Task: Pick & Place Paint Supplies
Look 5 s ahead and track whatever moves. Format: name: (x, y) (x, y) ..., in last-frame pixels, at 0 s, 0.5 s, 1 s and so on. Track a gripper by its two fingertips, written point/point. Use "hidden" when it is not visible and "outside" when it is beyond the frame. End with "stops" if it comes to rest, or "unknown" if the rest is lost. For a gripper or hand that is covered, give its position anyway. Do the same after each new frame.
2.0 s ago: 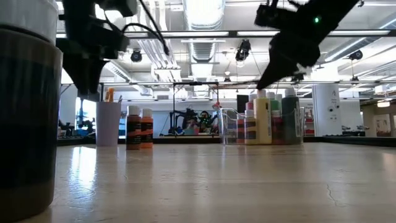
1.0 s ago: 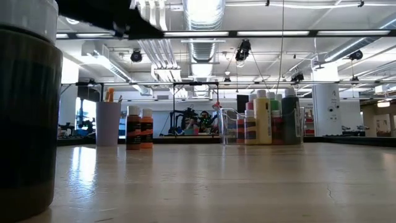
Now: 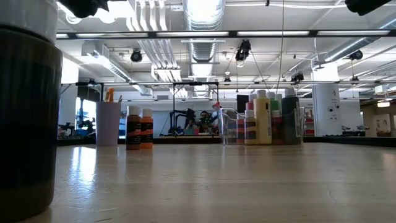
thin black paintbrush: hidden hidden hidden hidden hidden hidden (134, 10) (127, 34) (118, 62) (113, 84) (110, 103)
robot's left gripper: outside outside outside outside outside outside outside (133, 16)/(134, 16) (125, 47)/(126, 47) (121, 66)/(121, 66) (117, 79)/(117, 79)
robot's right gripper: outside outside outside outside outside (237, 4)/(248, 7) (238, 7)/(253, 11) stops

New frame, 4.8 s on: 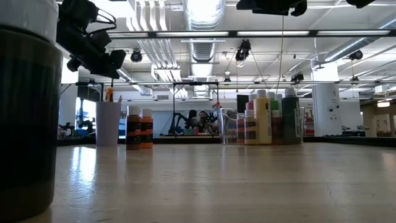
thin black paintbrush: (111, 95) (109, 114) (109, 116) stops
robot's left gripper: (117, 76)/(118, 76) (114, 85)/(114, 85) (113, 89)/(116, 89) (124, 71)/(130, 69) (148, 18)/(147, 10) (147, 8)/outside (81, 1)/outside outside (7, 6)/outside outside outside

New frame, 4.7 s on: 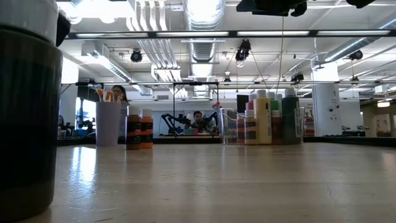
robot's left gripper: outside outside outside outside outside outside outside (14, 73)/outside (106, 36)/(76, 16) (166, 46)/(165, 42) (164, 51)/(164, 47)
robot's right gripper: (238, 10)/(252, 13) (241, 14)/(258, 16) (241, 15)/(259, 17) (243, 16)/(260, 17) (243, 17)/(263, 18) (244, 17)/(262, 18) (243, 17)/(263, 18) (243, 17)/(261, 18) (230, 1)/(242, 9) outside/(228, 4) outside

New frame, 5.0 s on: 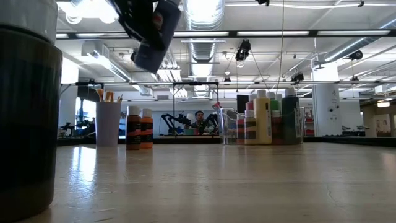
blue paint bottle: (159, 32) (167, 28) (176, 27) (181, 28) (182, 28) (182, 28) (185, 31) (191, 40) (205, 55) (225, 62) (235, 81)
robot's left gripper: (164, 51)/(164, 47) (159, 48)/(157, 41) (174, 47)/(171, 40) (180, 45)/(177, 38) (179, 46)/(176, 39) (179, 46)/(176, 39) (179, 46)/(176, 39) (180, 48)/(176, 41) (152, 43)/(148, 42) (150, 44)/(149, 43) (147, 54)/(148, 53)
robot's right gripper: outside outside outside outside/(212, 6) outside/(211, 7) outside/(208, 2) outside/(208, 3) outside/(209, 3) (218, 24)/(219, 27) (232, 30)/(235, 32) (236, 59)/(239, 60)

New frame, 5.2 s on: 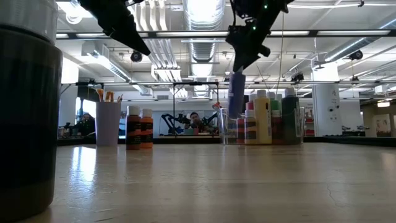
blue paint bottle: (236, 92) (238, 108) (240, 113) (242, 118) stops
robot's right gripper: (235, 70)/(239, 70) (235, 86)/(238, 86) (240, 97)/(243, 97) (240, 100)/(245, 99) (240, 89)/(246, 89) (271, 63)/(274, 63) (297, 90)/(297, 90) (298, 102)/(298, 102) (297, 100)/(297, 100) (277, 81)/(277, 81) (290, 77)/(290, 77)

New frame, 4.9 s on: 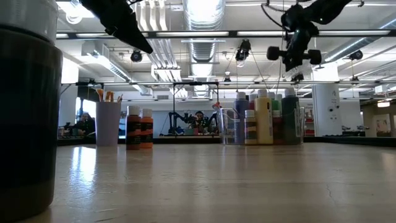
robot's right gripper: (285, 71)/(285, 71) (291, 104)/(291, 104) (279, 105)/(279, 105) (289, 95)/(289, 95) (303, 89)/(303, 89) (307, 86)/(307, 86) (313, 102)/(313, 102) (318, 121)/(318, 121) (310, 122)/(310, 122) (307, 123)/(307, 123) (302, 126)/(302, 126)

